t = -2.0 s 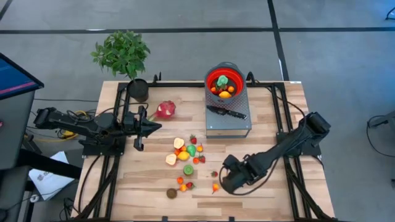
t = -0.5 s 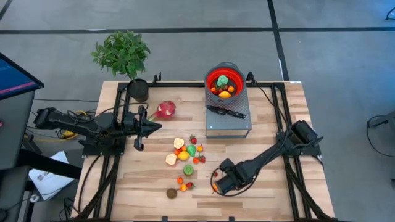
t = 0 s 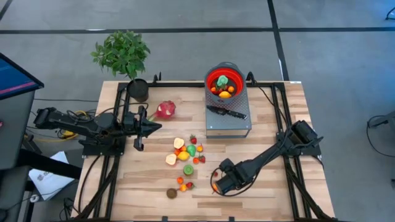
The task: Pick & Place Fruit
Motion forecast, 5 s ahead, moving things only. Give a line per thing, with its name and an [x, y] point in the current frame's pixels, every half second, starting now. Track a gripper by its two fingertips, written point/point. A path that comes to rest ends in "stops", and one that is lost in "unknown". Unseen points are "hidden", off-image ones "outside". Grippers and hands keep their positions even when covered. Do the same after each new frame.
robot's right gripper: [228, 180]/[234, 176] [228, 180]/[233, 175] [228, 180]/[233, 176] [229, 179]/[232, 176] [229, 168]/[232, 164] [227, 147]/[229, 142] [235, 113]/[237, 108] [237, 94]/[239, 89] [229, 84]/[230, 80] [226, 86]/[226, 82] [229, 80]/[230, 76]

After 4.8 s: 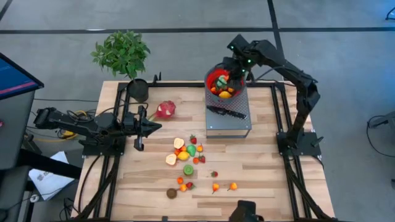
robot's right gripper: [227, 82]/[228, 78] [229, 81]/[230, 75] [228, 83]/[229, 79] [230, 89]/[230, 89] [234, 98]/[234, 98] [238, 113]/[238, 113] [236, 129]/[236, 129] [233, 151]/[233, 151] [224, 163]/[224, 163] [218, 175]/[218, 175] [227, 187]/[227, 187]

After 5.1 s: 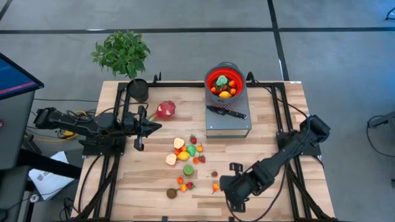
small orange pear: hidden hidden hidden [233, 186] hidden hidden hidden hidden hidden hidden [234, 138]
robot's right gripper: [226, 190]/[226, 190] [229, 190]/[229, 190] [226, 187]/[227, 184] [228, 191]/[228, 178] [232, 197]/[232, 184] [234, 195]/[234, 183] [234, 194]/[235, 183] [233, 190]/[234, 183] [224, 189]/[225, 185] [221, 178]/[222, 174] [233, 139]/[233, 135]

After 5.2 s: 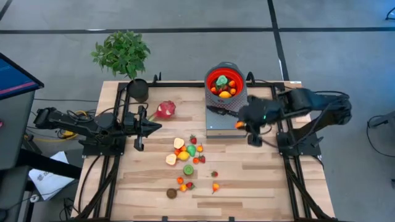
small orange pear: [239, 125] [233, 100] [225, 91] hidden hidden hidden [228, 90] stops
robot's right gripper: [238, 126]/[238, 122] [233, 101]/[233, 97] [224, 94]/[224, 91] [224, 91]/[224, 85] [225, 81]/[226, 74] [233, 101]/[233, 100] [229, 126]/[229, 126] [224, 154]/[224, 154] [217, 165]/[217, 165] [211, 173]/[211, 173] [208, 175]/[208, 175]

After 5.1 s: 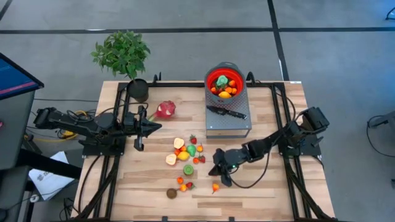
robot's right gripper: [209, 174]/[209, 174] [210, 176]/[209, 169] [211, 177]/[210, 169] [211, 175]/[211, 168] [211, 174]/[210, 167] [211, 173]/[210, 167] [207, 176]/[207, 171] [207, 175]/[207, 173] [207, 174]/[207, 174] [205, 174]/[205, 174] [204, 153]/[204, 153]

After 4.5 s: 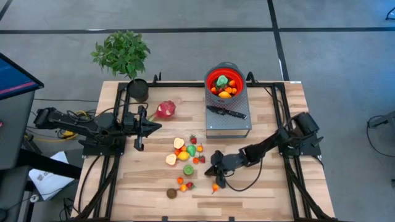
robot's right gripper: [205, 174]/[205, 174] [204, 153]/[204, 153] [217, 164]/[217, 164] [216, 170]/[216, 170] [216, 166]/[216, 166] [217, 173]/[217, 172] [211, 179]/[213, 171] [216, 180]/[217, 171] [216, 181]/[217, 174] [217, 180]/[217, 176] [218, 174]/[218, 170]

